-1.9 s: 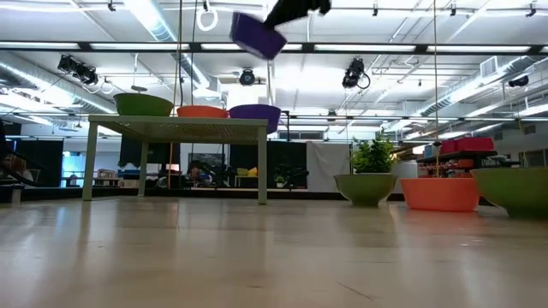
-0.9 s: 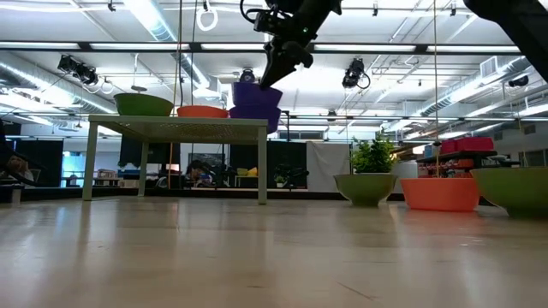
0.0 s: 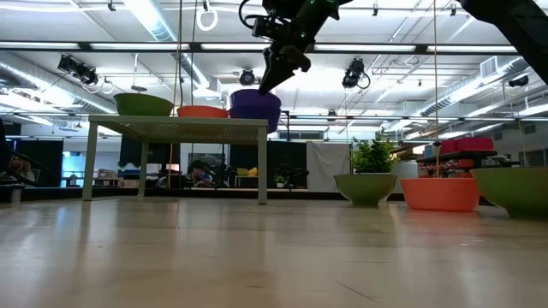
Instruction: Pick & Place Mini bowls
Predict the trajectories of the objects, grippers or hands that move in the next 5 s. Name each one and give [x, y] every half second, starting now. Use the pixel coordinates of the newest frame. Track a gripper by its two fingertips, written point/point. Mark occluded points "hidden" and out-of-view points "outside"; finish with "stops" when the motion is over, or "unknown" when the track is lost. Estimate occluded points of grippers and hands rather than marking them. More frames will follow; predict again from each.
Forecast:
purple bowl: [255, 104] [255, 105] [254, 105] [254, 115] stops
robot's right gripper: [261, 92]/[261, 92] [255, 87]/[254, 87] [256, 88]/[256, 88] [250, 89]/[250, 89] [279, 66]/[279, 66] [284, 117]/[284, 117] [277, 116]/[278, 116] [284, 105]/[284, 105] [361, 61]/[360, 61] [429, 143]/[427, 144] [417, 174]/[420, 173]

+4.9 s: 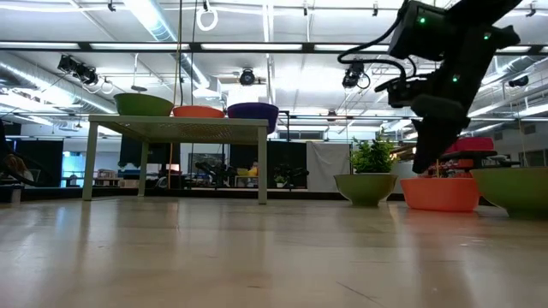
orange bowl: [440, 194] [437, 194] [396, 152] [354, 109] [329, 83] [328, 80] [315, 68] [301, 83] [246, 49] [205, 56] [204, 76]
robot's left gripper: outside outside outside [270, 35]/[267, 29] [296, 55]/[283, 38] [297, 59]/[287, 47] [279, 36]/[277, 35] [274, 50]/[274, 50] [243, 22]/[243, 22] [216, 48]/[216, 48] [215, 89]/[215, 89]
robot's right gripper: [416, 172]/[420, 171] [414, 186]/[415, 186] [413, 171]/[412, 171] [371, 64]/[370, 64] [367, 55]/[366, 56] [363, 46]/[362, 46] [353, 28]/[352, 29] outside [436, 41]/[409, 53] [418, 48]/[401, 56] [418, 47]/[400, 55]

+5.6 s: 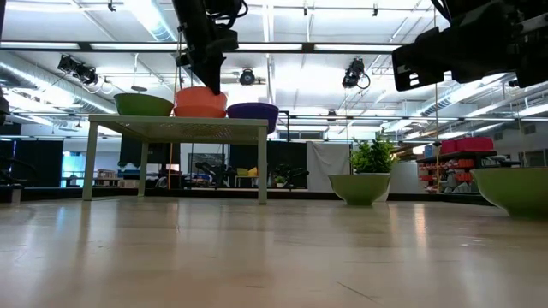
orange bowl: [201, 101] [201, 106] [201, 112] stops
green bowl: [527, 192] [527, 192] [527, 192] [527, 192] [527, 192] [524, 192] [520, 192] [490, 191] [388, 126] [350, 101] [342, 98]
robot's left gripper: [215, 95]/[217, 95] [213, 95]/[219, 94] [217, 89]/[217, 89] [224, 69]/[224, 69] [259, 60]/[259, 60] [249, 79]/[249, 78] [251, 79]/[252, 79] [251, 79]/[252, 79] [265, 72]/[266, 71] [316, 65]/[305, 44] [309, 67]/[293, 44]
robot's right gripper: [418, 47]/[400, 55] [418, 47]/[400, 55] [415, 50]/[398, 57] [414, 69]/[398, 75] [415, 119]/[410, 121] [529, 139]/[514, 151] [530, 172]/[515, 178] [513, 187]/[505, 187] [422, 109]/[419, 110] [397, 90]/[394, 91] [390, 88]/[387, 88]

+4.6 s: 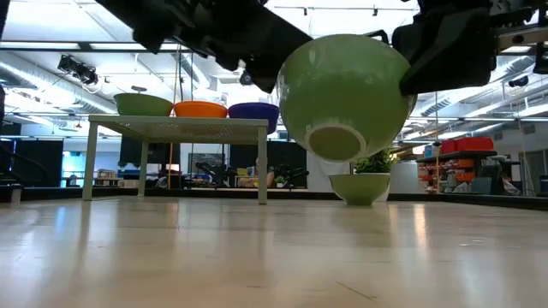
green bowl: [346, 98] [341, 98] [336, 105] [318, 115] [268, 86] [211, 47] [164, 29] [142, 52] [142, 81] [146, 89] [152, 97]
robot's left gripper: [319, 66]/[305, 42] [307, 64]/[289, 39] [306, 79]/[295, 69] [291, 62]/[289, 61] [284, 92]/[283, 92] [227, 21]/[226, 21] [175, 5]/[175, 5] [156, 45]/[156, 45] [159, 76]/[159, 77] [165, 79]/[166, 80] [171, 92]/[171, 92]
robot's right gripper: [396, 88]/[393, 88] [388, 88]/[385, 88] [381, 92]/[378, 92] [370, 62]/[359, 64] outside/[349, 3] [436, 64]/[398, 75] [414, 78]/[386, 86] [412, 70]/[383, 78] stops

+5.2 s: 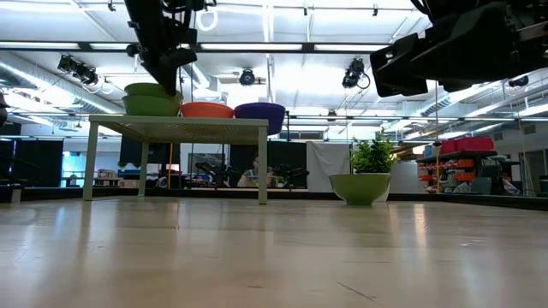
robot's left gripper: [172, 94]/[172, 95] [169, 96]/[170, 96] [167, 97]/[170, 98] [156, 85]/[165, 87] [158, 77]/[159, 77] [176, 48]/[176, 48] [186, 56]/[186, 56] [202, 77]/[202, 77] [205, 89]/[205, 89] [205, 89]/[205, 89] [224, 62]/[224, 62]
robot's right gripper: [411, 70]/[383, 78] [412, 70]/[383, 78] [412, 70]/[383, 78] [411, 70]/[383, 78] [411, 70]/[383, 78] [368, 86]/[356, 89] [386, 95]/[386, 98] [476, 120]/[463, 133] outside outside [390, 134]/[390, 135]

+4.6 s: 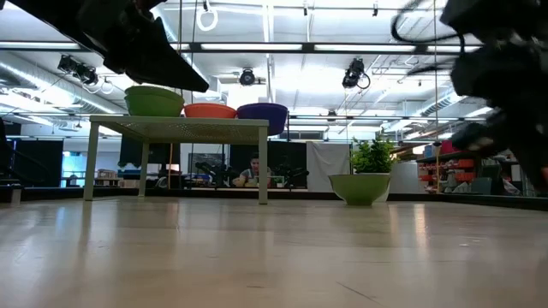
orange bowl: hidden hidden [292, 134] [288, 136] [282, 139] [281, 140] [282, 141] [283, 137] [282, 123] [262, 115] [239, 68]
robot's left gripper: [206, 88]/[206, 87] [232, 46]/[231, 45] [247, 69]/[234, 59] [264, 99]/[251, 99] [252, 111]/[246, 111] [250, 113]/[240, 113] [248, 122]/[230, 128] [248, 117]/[227, 129] [241, 123]/[238, 125] [235, 114]/[234, 114] [231, 49]/[230, 49]
robot's right gripper: outside/[545, 187] [365, 143]/[365, 143] [286, 132]/[286, 132] [283, 128]/[283, 128] [278, 123]/[278, 123] [276, 118]/[276, 118] [277, 119]/[277, 119] [275, 111]/[275, 111] [272, 104]/[272, 104] [256, 60]/[252, 68] [343, 54]/[335, 60]

